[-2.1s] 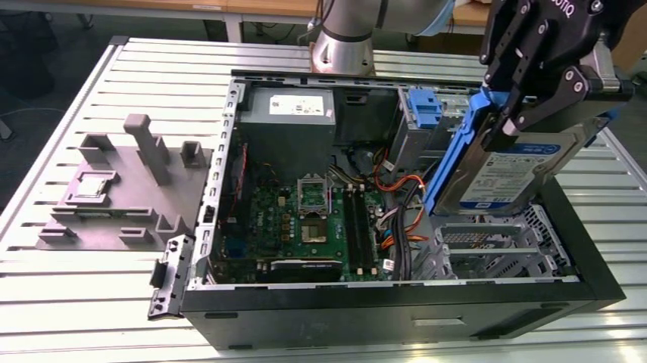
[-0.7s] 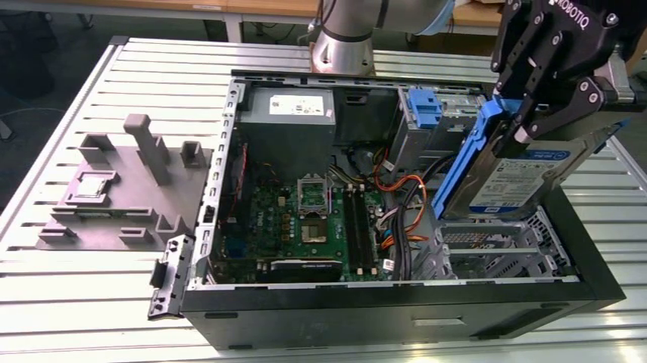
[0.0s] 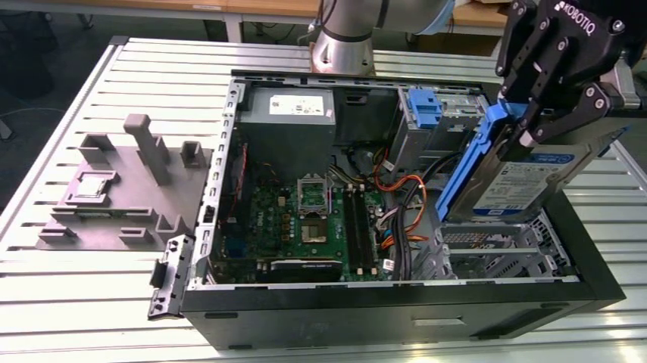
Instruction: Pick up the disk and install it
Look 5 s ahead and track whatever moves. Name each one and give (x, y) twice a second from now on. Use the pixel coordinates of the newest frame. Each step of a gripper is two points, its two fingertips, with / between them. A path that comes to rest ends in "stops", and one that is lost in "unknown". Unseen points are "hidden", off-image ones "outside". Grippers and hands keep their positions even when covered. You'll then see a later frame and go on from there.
hard disk in blue caddy: (524, 166) (525, 170) (526, 172) (526, 175) (526, 177) (527, 180) (527, 183) (528, 185) (528, 188) (529, 190) (528, 193)
gripper: (498, 133)/(509, 155) (500, 136)/(511, 159) (500, 138)/(512, 161) (500, 141)/(511, 163) (500, 143)/(511, 165) (501, 145)/(512, 168) (502, 148)/(513, 170) (502, 151)/(513, 174) (503, 154)/(514, 177) (503, 157)/(514, 181) (503, 160)/(514, 183)

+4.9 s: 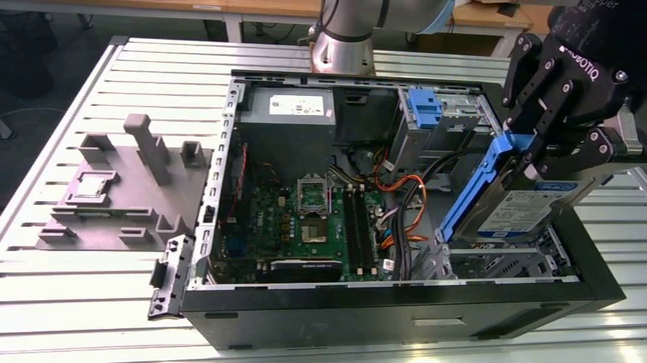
hard disk in blue caddy: (528, 193) (527, 195) (526, 196) (526, 197) (526, 198) (519, 205) (488, 242) (475, 256) stops
gripper: (503, 159)/(514, 183) (502, 162)/(513, 185) (501, 163)/(512, 186) (500, 164)/(511, 187) (500, 165)/(510, 188) (499, 165)/(510, 188) (498, 159)/(514, 193) (495, 163)/(510, 198) (492, 176)/(502, 198) (492, 189)/(495, 196) (489, 198)/(489, 198)

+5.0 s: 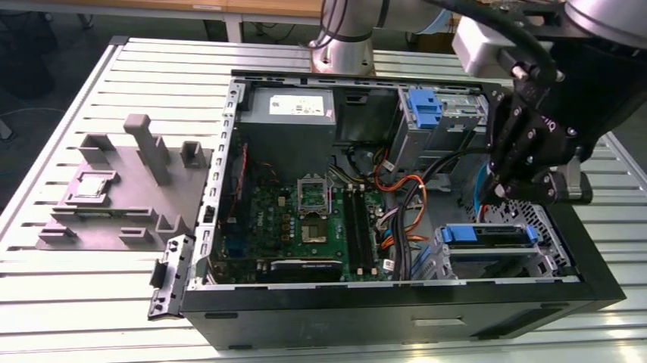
gripper: (489, 198)/(489, 198) (485, 203)/(485, 203) (481, 208)/(481, 208) stops

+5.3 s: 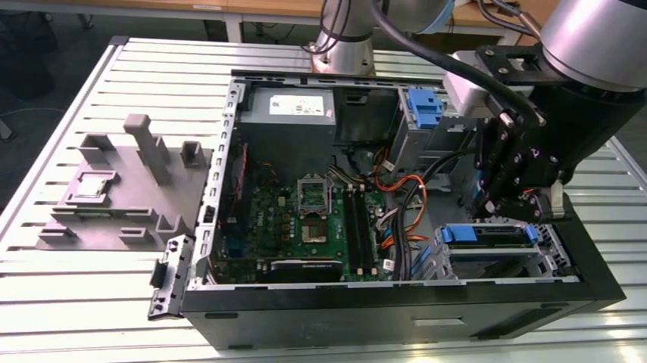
gripper: (480, 212)/(480, 213) (485, 211)/(485, 211) (491, 208)/(491, 208) (497, 205)/(497, 205) (501, 202)/(501, 202) (502, 200)/(502, 200) (505, 200)/(505, 200) (506, 200)/(506, 200) (511, 199)/(511, 199) (514, 195)/(514, 195) (518, 192)/(518, 193)

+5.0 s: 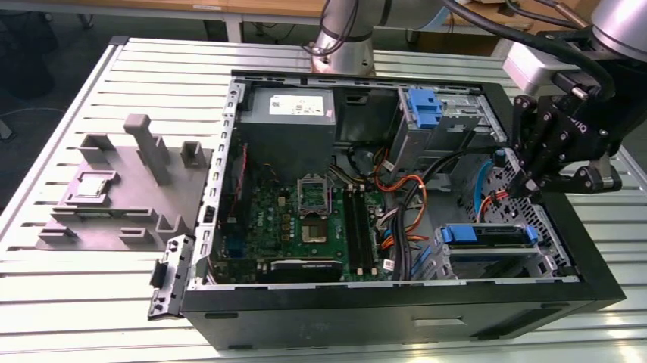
gripper: (518, 192)/(518, 193) (522, 189)/(526, 194) (526, 188)/(530, 194) (525, 186)/(533, 196) (526, 186)/(535, 196) (530, 185)/(540, 196) (530, 185)/(540, 195) (531, 185)/(542, 194) stops

